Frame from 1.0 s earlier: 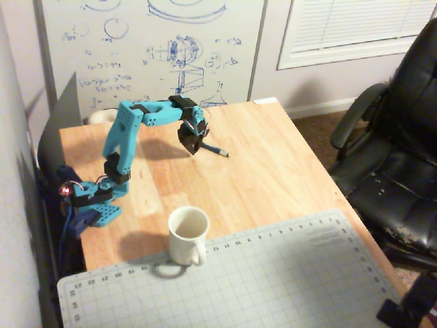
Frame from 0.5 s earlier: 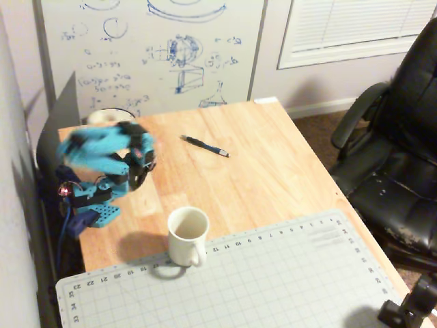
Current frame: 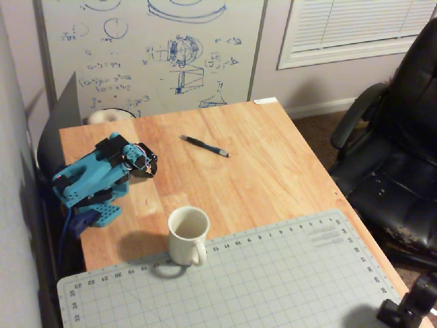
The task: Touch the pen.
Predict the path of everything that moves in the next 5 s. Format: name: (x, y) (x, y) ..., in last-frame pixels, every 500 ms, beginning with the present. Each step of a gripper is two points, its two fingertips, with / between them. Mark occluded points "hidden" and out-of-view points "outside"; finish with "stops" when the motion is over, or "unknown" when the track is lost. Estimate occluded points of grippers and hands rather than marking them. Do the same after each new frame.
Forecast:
robot gripper: (130, 176)/(131, 174) (130, 176)/(131, 174) (130, 176)/(131, 174) (130, 176)/(131, 174) (130, 176)/(131, 174) (136, 174)/(137, 172) (153, 166)/(154, 164) (176, 156)/(178, 153) (200, 145)/(201, 142) (202, 144)/(204, 142) (203, 144)/(206, 142)

